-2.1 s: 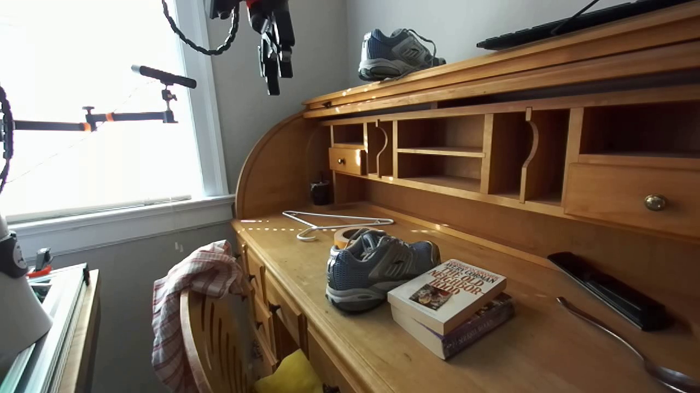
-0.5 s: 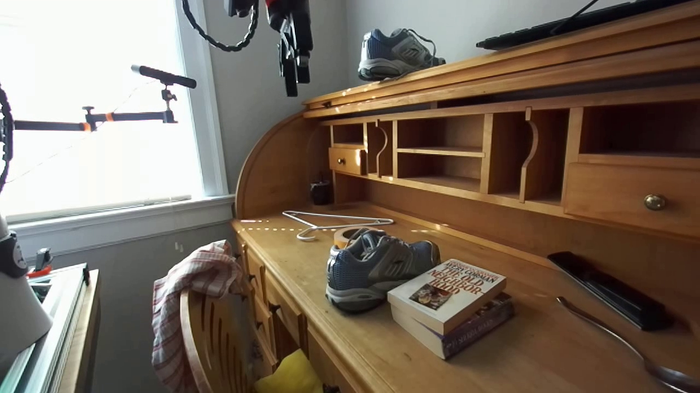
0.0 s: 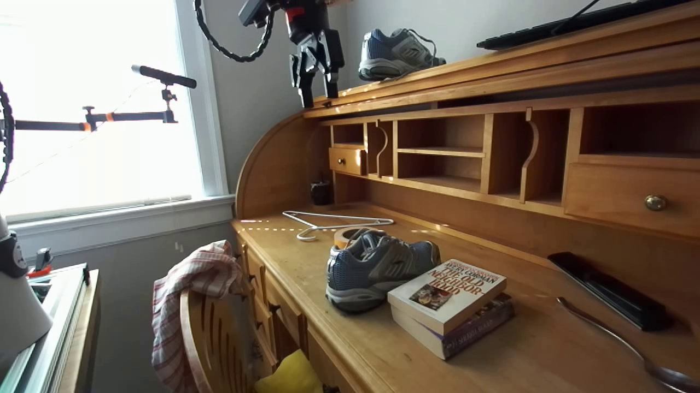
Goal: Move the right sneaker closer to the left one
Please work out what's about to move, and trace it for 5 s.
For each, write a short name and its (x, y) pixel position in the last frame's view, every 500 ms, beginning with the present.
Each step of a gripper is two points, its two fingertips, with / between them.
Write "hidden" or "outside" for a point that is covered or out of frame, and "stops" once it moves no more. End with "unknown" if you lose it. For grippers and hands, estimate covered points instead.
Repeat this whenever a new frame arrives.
gripper: (333, 98)/(310, 108) (353, 130)/(322, 136) (354, 143)/(323, 146) (338, 162)/(315, 159) (342, 196)/(319, 189) (358, 230)/(332, 219) (365, 245)/(337, 232) (369, 248)/(341, 236) (369, 251)/(342, 239) (351, 259)/(335, 250) (343, 255)/(341, 253)

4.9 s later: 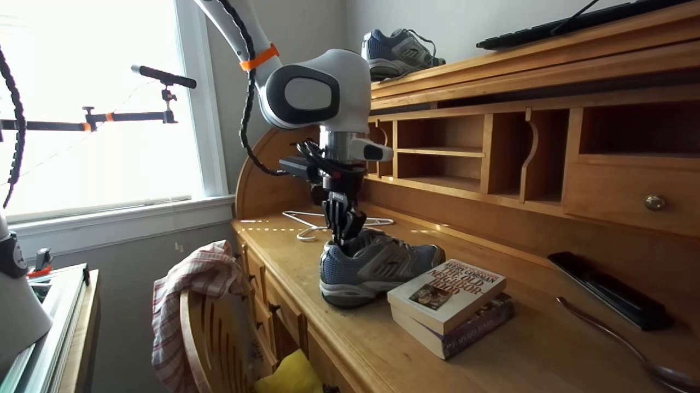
blue and grey sneaker: (378, 267) (366, 258) (354, 229) (341, 199) (333, 151) (342, 95) (356, 48) (368, 23) (372, 16) (374, 16) (386, 10)
gripper: (344, 257)/(340, 254) (333, 242)/(331, 240) (328, 223)/(326, 222) (309, 188)/(307, 188) (296, 140)/(294, 141) (304, 85)/(302, 88) (322, 40)/(320, 43) (335, 5)/(333, 9) (336, 8)/(334, 12) (338, 8)/(335, 11) outside/(348, 3)

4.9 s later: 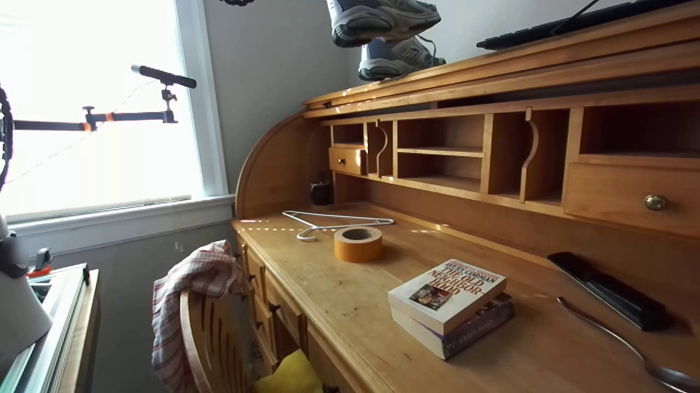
blue and grey sneaker: (382, 12) (397, 5) (411, 5) (423, 11) (430, 22) (433, 26) (436, 30) (436, 38) (433, 44) (433, 43) (437, 39)
gripper: (347, 2)/(344, 6) outside outside (395, 2)/(392, 6) (405, 16)/(402, 19) (408, 21)/(404, 23) (412, 23)/(409, 26) (416, 26)/(412, 29) (430, 11)/(406, 30) (438, 12)/(407, 35) (433, 24)/(419, 34)

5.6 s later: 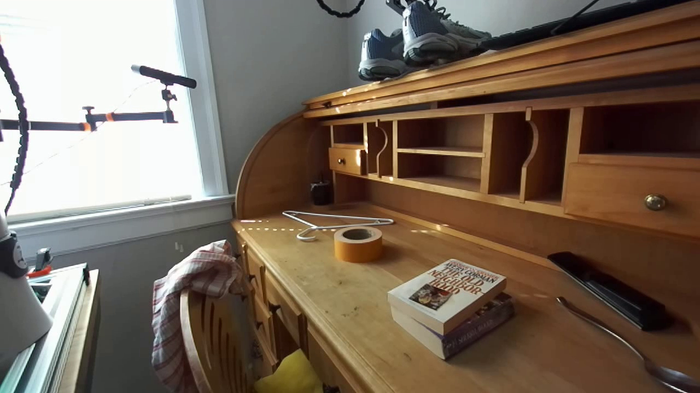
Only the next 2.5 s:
gripper: (437, 19)/(428, 26) (441, 16)/(424, 29) outside/(415, 21) outside/(400, 10) outside/(377, 1) outside/(347, 3)

